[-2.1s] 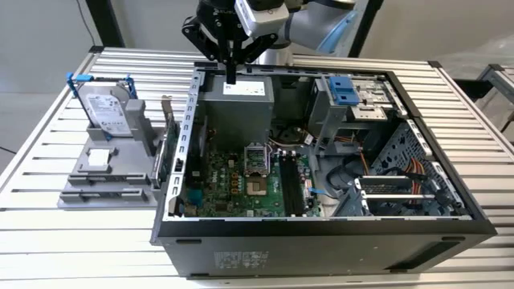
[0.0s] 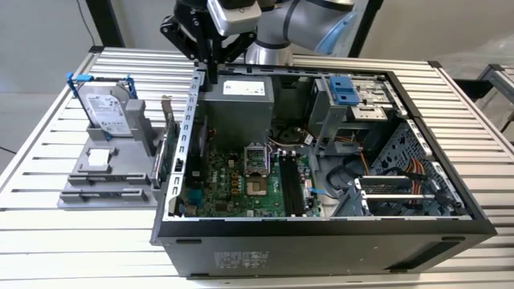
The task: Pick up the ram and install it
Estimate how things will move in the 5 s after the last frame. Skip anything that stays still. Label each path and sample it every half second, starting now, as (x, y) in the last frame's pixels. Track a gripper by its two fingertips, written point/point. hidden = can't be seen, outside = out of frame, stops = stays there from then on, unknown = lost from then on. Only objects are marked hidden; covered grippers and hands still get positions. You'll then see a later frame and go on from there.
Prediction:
gripper: (214, 80)/(214, 80) (208, 80)/(208, 80) (203, 79)/(203, 79) (198, 79)/(198, 79) (193, 79)/(193, 79) (188, 79)/(188, 79) (184, 79)/(184, 79) (179, 79)/(179, 79) (175, 79)/(175, 79) (169, 79)/(169, 79) (162, 78)/(162, 78)

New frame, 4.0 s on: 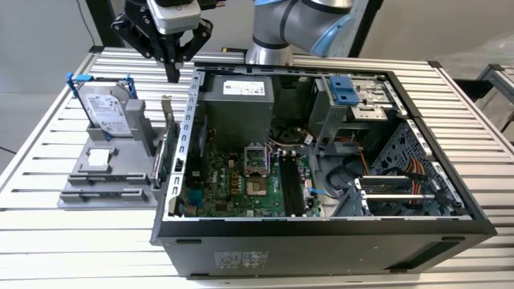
gripper: (175, 79)/(175, 79) (169, 79)/(169, 79) (162, 78)/(162, 78) (156, 78)/(156, 78) (150, 78)/(150, 78) (144, 78)/(144, 78) (138, 78)/(138, 78) (132, 78)/(132, 78) (127, 77)/(127, 77) (122, 77)/(122, 77) (117, 77)/(117, 77)

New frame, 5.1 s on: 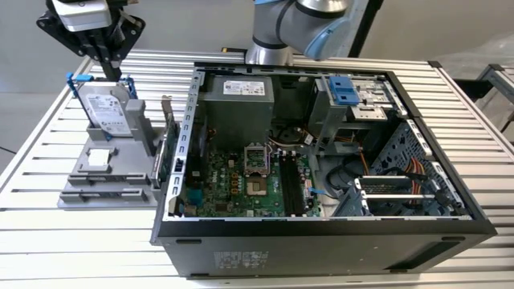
gripper: (116, 77)/(116, 77) (110, 77)/(110, 77) (103, 77)/(103, 77) (99, 77)/(99, 77) (94, 77)/(94, 77) (89, 76)/(89, 76) (84, 76)/(84, 76) (80, 76)/(80, 76) (80, 76)/(80, 76) (79, 77)/(79, 77) (77, 81)/(77, 81)

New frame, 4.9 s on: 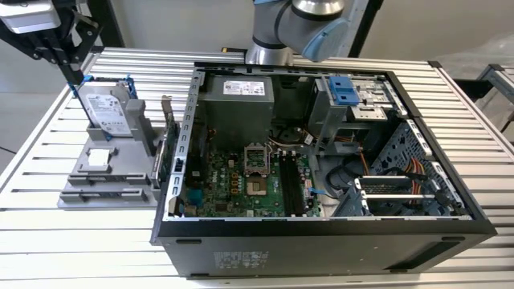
gripper: (77, 80)/(77, 80) (74, 85)/(74, 85) (71, 89)/(71, 89) (67, 94)/(67, 94) (64, 99)/(64, 99) (62, 103)/(62, 103) (59, 106)/(59, 106) (57, 109)/(57, 109) stops

